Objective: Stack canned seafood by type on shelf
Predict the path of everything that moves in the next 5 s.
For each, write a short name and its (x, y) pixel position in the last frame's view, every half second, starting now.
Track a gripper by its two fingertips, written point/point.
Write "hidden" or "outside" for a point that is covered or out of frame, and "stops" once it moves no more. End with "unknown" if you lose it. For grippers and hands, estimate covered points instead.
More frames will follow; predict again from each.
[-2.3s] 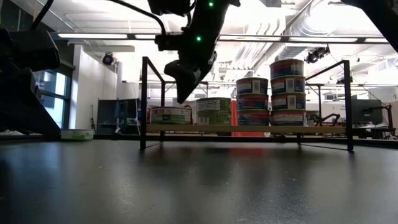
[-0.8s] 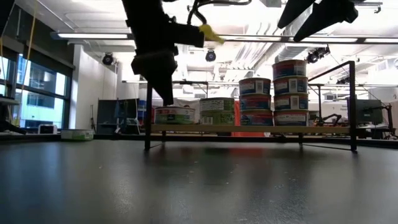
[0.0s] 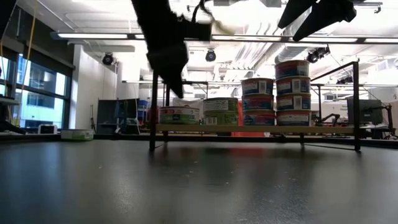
left gripper: (180, 98)/(183, 96) (193, 95)/(197, 94) (187, 105)/(191, 103) (187, 106)/(191, 105) (190, 109)/(193, 108) (189, 110)/(193, 109) (189, 93)/(192, 91) (167, 46)/(171, 44) (100, 97)/(104, 95) (82, 116)/(86, 115) (77, 126)/(81, 126)
right gripper: (294, 40)/(280, 27) (294, 40)/(279, 27) (294, 40)/(279, 27) (294, 40)/(278, 26) (293, 40)/(277, 25) (293, 40)/(277, 25) (290, 37)/(274, 22) (283, 32)/(267, 13) (282, 32)/(266, 11) stops

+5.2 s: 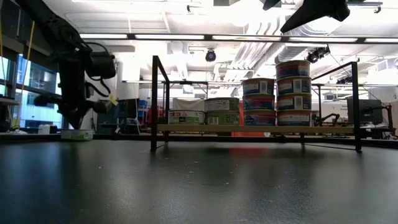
green and white tuna can: (77, 135) (86, 137) (101, 139) (134, 142) (168, 146) (188, 148) (187, 147) (183, 141) (180, 134) (165, 121) (136, 119)
left gripper: (75, 131)/(78, 131) (81, 131)/(84, 130) (90, 128)/(94, 126) (115, 109)/(120, 106) (140, 90)/(146, 87) (157, 93)/(162, 88) (159, 121)/(163, 116) (153, 122)/(158, 115) (147, 122)/(152, 115) (135, 126)/(142, 120) (115, 138)/(121, 132)
right gripper: (282, 32)/(264, 9) (280, 31)/(263, 8) (280, 36)/(262, 14) (282, 65)/(265, 45) (284, 94)/(267, 76) (274, 120)/(261, 107) (250, 135)/(245, 132) (243, 130)/(238, 126) (236, 125)/(231, 121) (203, 90)/(197, 86) (179, 76)/(173, 70)

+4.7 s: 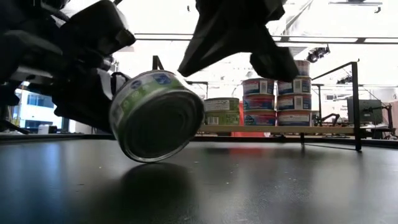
green and white tuna can: (157, 116) (123, 120) (124, 120) (123, 120) (123, 120) (123, 120) (123, 119) (171, 53) (195, 70) (188, 89) (186, 98)
left gripper: (131, 131)/(137, 124) (104, 143)/(111, 137) (106, 144)/(112, 138) (90, 128)/(95, 123) outside outside outside (58, 40)/(62, 35) (58, 42)/(61, 38) (67, 47)/(70, 42) (69, 54)/(72, 47)
right gripper: (185, 76)/(179, 71) (175, 75)/(169, 70) (131, 6)/(126, 2) (153, 14)/(148, 9) (141, 54)/(136, 50) (146, 84)/(128, 79) (141, 100)/(128, 91) (177, 34)/(172, 30) (194, 64)/(195, 56) (187, 85)/(188, 76) (183, 95)/(183, 87)

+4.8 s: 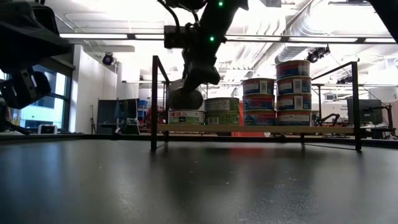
green and white tuna can: (186, 95) (186, 103) (186, 103) (186, 103) (186, 103) (186, 103) (186, 103) (178, 104) (169, 105) (160, 106) (153, 106)
green and white tuna can: (187, 118) (186, 118) (186, 118) (186, 118) (186, 118) (186, 118) (186, 118) (178, 118) (169, 118) (159, 118) (153, 119)
black-framed wooden shelf: (255, 116) (255, 116) (255, 116) (255, 116) (255, 116) (255, 116) (255, 116) (244, 116) (231, 116) (218, 116) (208, 117)
left gripper: (69, 50)/(72, 45) (69, 58)/(72, 51) (68, 31)/(71, 27) (88, 29)/(90, 25) (108, 27)/(110, 22) (103, 46)/(105, 41) (99, 67)/(101, 62) (99, 74)/(100, 69) (99, 78)/(101, 73) (99, 82)/(101, 77) (98, 66)/(100, 61)
right gripper: (184, 93)/(185, 83) (181, 97)/(180, 93) (184, 78)/(183, 75) outside outside outside (375, 42)/(360, 26) (358, 64)/(346, 52) (336, 92)/(328, 85) (314, 119)/(310, 117) (303, 94)/(299, 91)

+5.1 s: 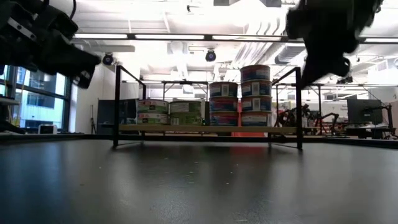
left gripper: (98, 63)/(100, 58) (101, 61)/(103, 57) (101, 83)/(103, 78) (100, 101)/(103, 97) (99, 95)/(101, 90) (100, 58)/(102, 54) (100, 56)/(102, 52) stops
right gripper: (302, 88)/(298, 85) (277, 59)/(273, 55) (271, 53)/(267, 48) (266, 47)/(262, 43) (265, 33)/(261, 29) (269, 12)/(264, 8) (288, 44)/(284, 40) (306, 75)/(303, 71) (323, 109)/(320, 106) (323, 75)/(319, 71) (324, 52)/(320, 48)

